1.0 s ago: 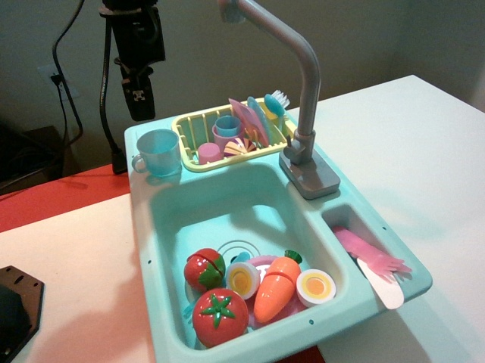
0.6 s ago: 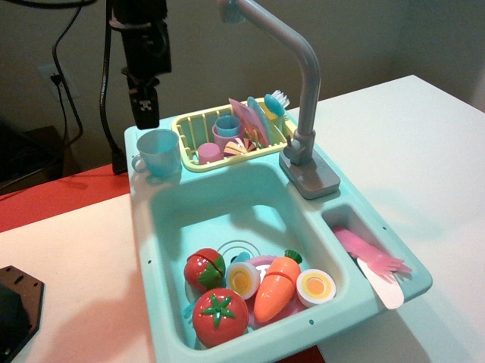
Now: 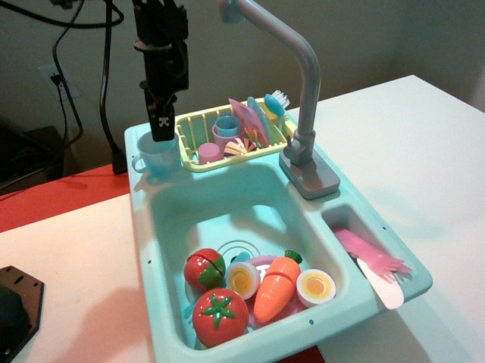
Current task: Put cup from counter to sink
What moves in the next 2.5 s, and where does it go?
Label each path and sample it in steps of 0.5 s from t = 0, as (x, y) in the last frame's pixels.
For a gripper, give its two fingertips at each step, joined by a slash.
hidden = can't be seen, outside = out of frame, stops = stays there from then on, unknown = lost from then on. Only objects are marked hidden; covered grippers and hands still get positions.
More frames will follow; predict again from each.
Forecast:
translucent blue cup with handle: (158, 155) (158, 155) (158, 155) (160, 149) (184, 140) (221, 158)
black robot gripper: (164, 140)/(159, 126) (161, 153)/(157, 138) (160, 155)/(156, 141) (161, 146)/(160, 141) (185, 136)/(183, 131) (222, 154)/(219, 149)

